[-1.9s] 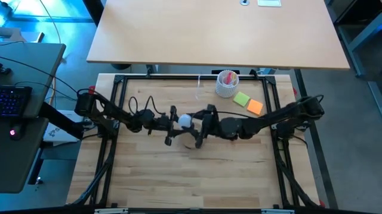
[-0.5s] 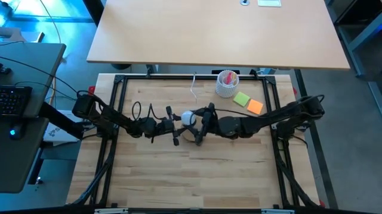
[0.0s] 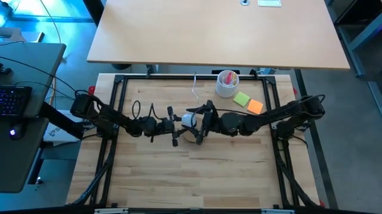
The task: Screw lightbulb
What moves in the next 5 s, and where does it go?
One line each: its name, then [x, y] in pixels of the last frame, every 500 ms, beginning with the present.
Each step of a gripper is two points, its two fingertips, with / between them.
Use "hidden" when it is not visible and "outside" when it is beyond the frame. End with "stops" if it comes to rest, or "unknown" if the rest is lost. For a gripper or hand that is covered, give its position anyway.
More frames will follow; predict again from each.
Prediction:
white light bulb: [189, 121] [181, 130] [178, 134] [178, 135] [179, 133] [179, 130] [181, 122] [180, 116] [182, 113] [182, 116] [182, 126]
lamp with round wooden base: [190, 129] [188, 137] [185, 142] [185, 142] [185, 142] [185, 141] [183, 134] [182, 129] [183, 127] [183, 129] [184, 139]
robot's left gripper: [191, 121]/[192, 128] [184, 132]/[183, 139] [182, 136]/[180, 143] [182, 136]/[180, 143] [183, 134]/[180, 141] [183, 133]/[181, 139] [183, 123]/[183, 130] [182, 116]/[183, 123] [182, 116]/[183, 122] [182, 118]/[183, 125] [183, 128]/[183, 135]
robot's right gripper: [182, 124]/[186, 110] [189, 124]/[191, 109] [187, 132]/[186, 118] [186, 139]/[181, 125] [182, 139]/[178, 125] [180, 135]/[178, 123] [180, 125]/[184, 114] [180, 121]/[184, 110] [179, 120]/[182, 106] [185, 113]/[189, 99] [193, 122]/[193, 107]

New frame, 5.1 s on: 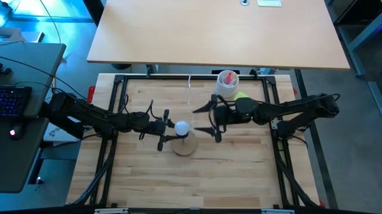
white light bulb: [182, 128] [181, 127] [181, 127] [181, 123] [183, 116] [180, 117] [182, 119] [182, 126] [181, 126] [182, 121] [181, 120]
lamp with round wooden base: [184, 141] [183, 139] [183, 139] [184, 136] [183, 131] [184, 130] [184, 132] [184, 139] [184, 139] [185, 134] [185, 133]
robot's left gripper: [183, 130]/[182, 137] [183, 129]/[182, 136] [183, 129]/[182, 136] [184, 127]/[183, 134] [183, 118]/[184, 125] [183, 117]/[184, 124] [184, 123]/[184, 130] [183, 131]/[182, 138] [184, 129]/[183, 136] [183, 119]/[184, 126] [183, 121]/[184, 128]
robot's right gripper: [194, 128]/[193, 113] [187, 129]/[186, 114] [186, 133]/[183, 119] [181, 130]/[180, 116] [181, 120]/[186, 109] [177, 126]/[181, 112] [182, 122]/[185, 107] [184, 131]/[181, 118] [182, 131]/[181, 118] [183, 124]/[186, 112] [182, 128]/[183, 114]

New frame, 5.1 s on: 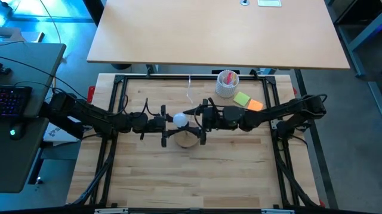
white light bulb: [180, 120] [182, 119] [182, 123] [182, 129] [181, 126] [181, 119] [180, 118] [180, 123] [180, 120] [181, 117] [181, 115]
lamp with round wooden base: [185, 133] [184, 132] [184, 136] [184, 141] [184, 139] [185, 132] [185, 133] [185, 137] [185, 135] [184, 133] [184, 131]
robot's left gripper: [183, 121]/[184, 128] [183, 121]/[184, 128] [184, 127]/[183, 134] [184, 131]/[182, 138] [184, 129]/[183, 136] [183, 120]/[184, 127] [183, 119]/[184, 126] [184, 127]/[183, 135] [184, 129]/[183, 136] [183, 120]/[184, 127] [182, 118]/[184, 125]
robot's right gripper: [181, 128]/[183, 114] [186, 118]/[189, 103] [196, 125]/[196, 109] [187, 132]/[185, 117] [184, 130]/[182, 116] [182, 124]/[185, 112] [181, 125]/[183, 112] [184, 131]/[181, 117] [184, 131]/[181, 119] [181, 123]/[183, 112] [181, 123]/[184, 111]

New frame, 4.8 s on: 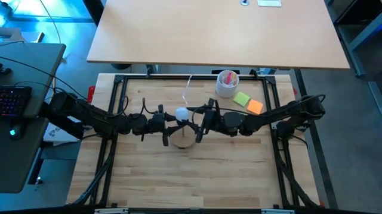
robot's right gripper: [182, 120]/[186, 110] [181, 124]/[185, 111] [188, 117]/[192, 103] [197, 118]/[201, 103] [197, 122]/[200, 107] [198, 123]/[200, 108] [198, 123]/[200, 108] [198, 123]/[200, 108] [198, 123]/[200, 109] [198, 121]/[199, 108] [201, 123]/[204, 109]

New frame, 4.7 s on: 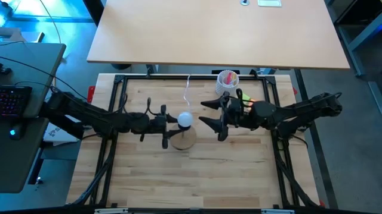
white light bulb: [185, 119] [187, 121] [190, 123] [192, 124] [192, 120] [193, 115] [193, 112] stops
lamp with round wooden base: [183, 134] [186, 135] [188, 136] [190, 136] [191, 134] [192, 131] [191, 128] stops
robot's left gripper: [184, 121]/[185, 129] [187, 122]/[188, 129] [188, 126]/[189, 133] [192, 125]/[192, 132] [192, 120]/[193, 127] [192, 118]/[193, 124] [191, 117]/[193, 123] [191, 113]/[193, 122] [182, 112]/[184, 123] [175, 109]/[178, 120] [169, 109]/[172, 119]
robot's right gripper: [199, 117]/[201, 103] [204, 133]/[207, 120] [199, 125]/[201, 112] [194, 130]/[192, 117] [192, 124]/[193, 114] [192, 121]/[195, 112] [196, 115]/[199, 101] [199, 122]/[202, 108] [203, 120]/[206, 107] [212, 123]/[216, 109] [211, 132]/[212, 120]

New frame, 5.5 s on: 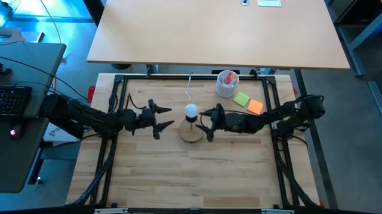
white light bulb: [191, 111] [191, 111] [191, 112] [192, 113] [193, 115] [194, 117] [196, 119] [196, 118] [195, 118] [195, 121] [195, 122]
lamp with round wooden base: [191, 128] [191, 128] [190, 127] [190, 126] [189, 125] [185, 119] [181, 115] [178, 112] stops
robot's left gripper: [172, 109]/[174, 120] [182, 110]/[184, 122] [189, 114]/[190, 125] [196, 113]/[198, 123] [195, 115]/[196, 121] [192, 108]/[193, 114] [192, 114]/[193, 120] [189, 109]/[190, 115] [189, 110]/[190, 115] [190, 113]/[191, 119] [190, 114]/[191, 119]
robot's right gripper: [195, 125]/[199, 114] [195, 125]/[198, 114] [204, 125]/[209, 113] [207, 128]/[211, 116] [208, 137]/[211, 123] [206, 139]/[205, 125] [198, 128]/[196, 115] [193, 125]/[198, 113] [194, 123]/[199, 110] [197, 125]/[194, 115] [199, 126]/[193, 116]

